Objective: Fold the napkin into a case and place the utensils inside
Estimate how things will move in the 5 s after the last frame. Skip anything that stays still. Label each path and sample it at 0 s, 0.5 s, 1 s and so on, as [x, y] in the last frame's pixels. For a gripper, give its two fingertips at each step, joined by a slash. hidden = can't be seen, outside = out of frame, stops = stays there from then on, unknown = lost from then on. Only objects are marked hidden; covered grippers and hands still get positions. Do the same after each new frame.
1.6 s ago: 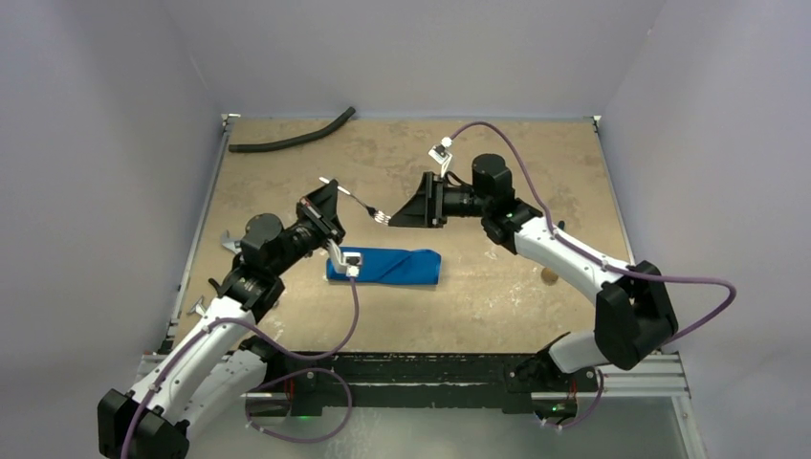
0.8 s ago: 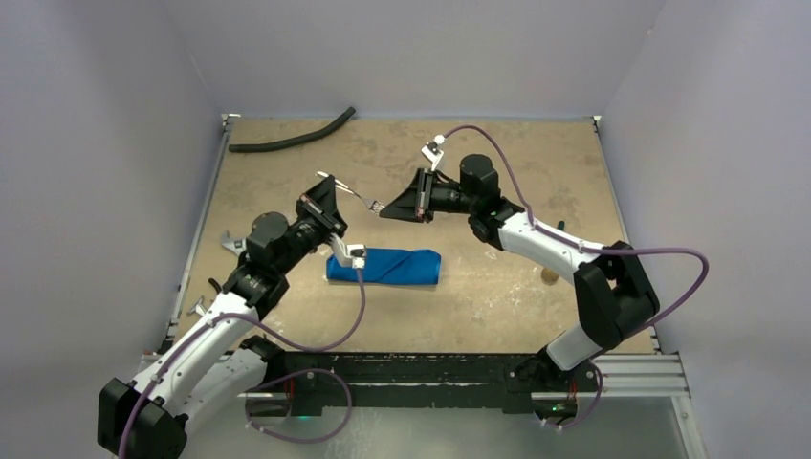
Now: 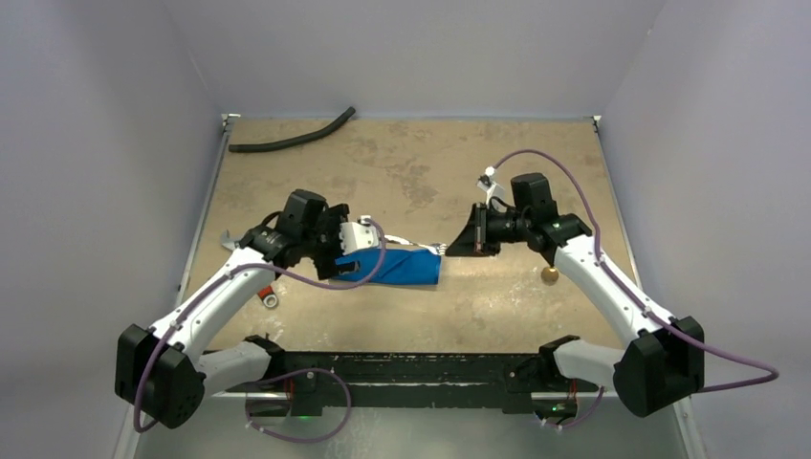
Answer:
silver fork: [417, 245] [424, 265] [428, 275] [424, 271] [419, 269] [410, 268] [399, 267] stops
robot's left gripper: [338, 228]/[345, 265] [333, 254]/[340, 263] [336, 256]/[341, 261] [332, 259]/[336, 263] [333, 260]/[336, 263] [334, 261]/[337, 264] [334, 262]/[336, 265] [334, 265]/[336, 267] [334, 268]/[335, 269] [334, 256]/[337, 260] [335, 233]/[341, 240]
robot's right gripper: [447, 251]/[447, 251] [458, 282]/[458, 282] [455, 280]/[455, 280] [452, 276]/[452, 276] [449, 274]/[449, 274] [440, 273]/[440, 273] [426, 271]/[426, 271] [414, 266]/[414, 266] [410, 267]/[422, 269] [414, 250]/[441, 251] [500, 228]/[528, 244]

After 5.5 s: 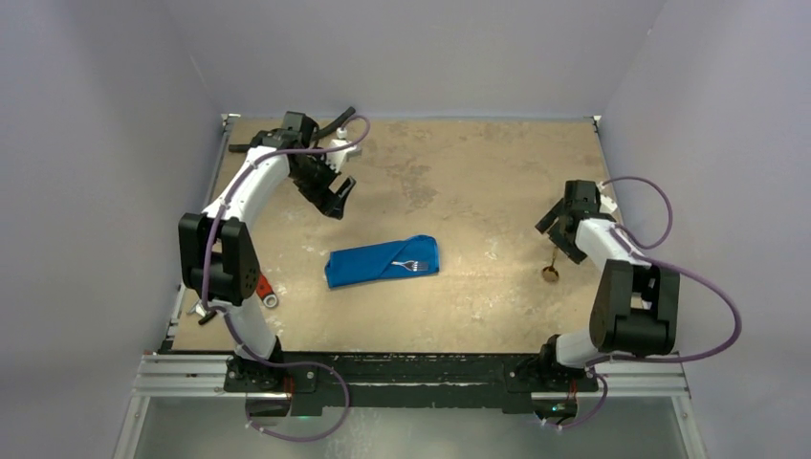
gold spoon with green handle: [555, 251] [516, 238] [483, 213] [404, 214] [365, 236] [336, 255] hidden hidden hidden hidden hidden
robot's left gripper: [322, 197]/[342, 216] [300, 162]/[324, 182] [304, 138]/[326, 161] [344, 162]/[346, 207] [341, 197]/[335, 211] [338, 205]/[336, 209] [325, 200]/[322, 213] [314, 250]/[305, 265] [320, 252]/[310, 266] [321, 257]/[319, 259] [318, 244]/[317, 246]
robot's right gripper: [544, 233]/[569, 254] [540, 233]/[540, 233] [490, 214]/[490, 214] [397, 192]/[397, 192] [355, 229]/[355, 229] [342, 228]/[342, 228] [354, 235]/[354, 235] [375, 229]/[379, 227] [385, 223]/[387, 222] stops

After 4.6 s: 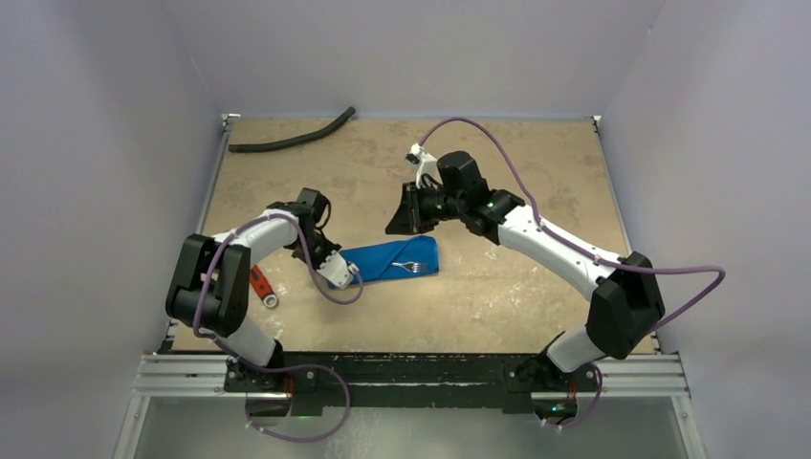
gold spoon with green handle: hidden [308, 157] [316, 138] [325, 118] [326, 117] [327, 116] [338, 121] [365, 143] [403, 195] [431, 251] [432, 258]
robot's left gripper: [320, 257]/[319, 259] [317, 229]/[317, 231] [329, 151]/[330, 153] [337, 125]/[338, 127] [338, 125]/[338, 127] [339, 124]/[340, 125] [340, 122]/[341, 123] [328, 151]/[345, 164] [319, 218]/[337, 228] [330, 257]/[341, 261] [332, 263]/[341, 267]
robot's right gripper: [387, 230]/[389, 229] [388, 227]/[392, 226] [384, 203]/[392, 198] [373, 189]/[365, 191] [362, 159]/[350, 169] [348, 149]/[340, 156] [344, 150]/[344, 150] [403, 146]/[403, 146] [436, 216]/[436, 216] [459, 256]/[459, 256] [462, 263]/[462, 263]

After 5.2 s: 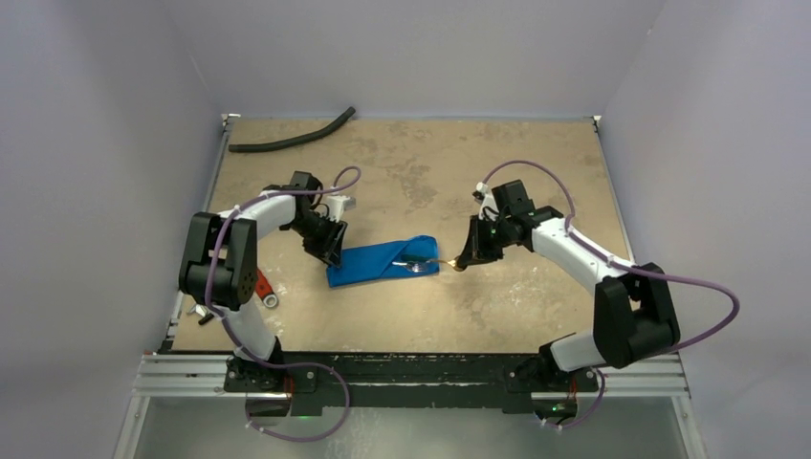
gold spoon with green handle: [432, 261] [428, 259] [415, 257] [404, 256] [392, 258] stops
robot's left gripper: [334, 263]/[341, 265] [334, 262]/[340, 265] [334, 262]/[339, 264] [334, 262]/[338, 264] [334, 262]/[338, 264] [334, 262]/[338, 264] [333, 262]/[337, 264] [323, 230]/[346, 242] [291, 217]/[320, 232] [289, 216]/[321, 226] [287, 209]/[320, 217]
robot's right gripper: [459, 263]/[459, 263] [454, 260]/[454, 260] [438, 258]/[438, 258] [426, 255]/[426, 255] [412, 256]/[412, 256] [402, 255]/[404, 255] [399, 248]/[417, 245] [422, 211]/[453, 207] [505, 203]/[540, 212] [531, 199]/[564, 212] [534, 196]/[567, 207]

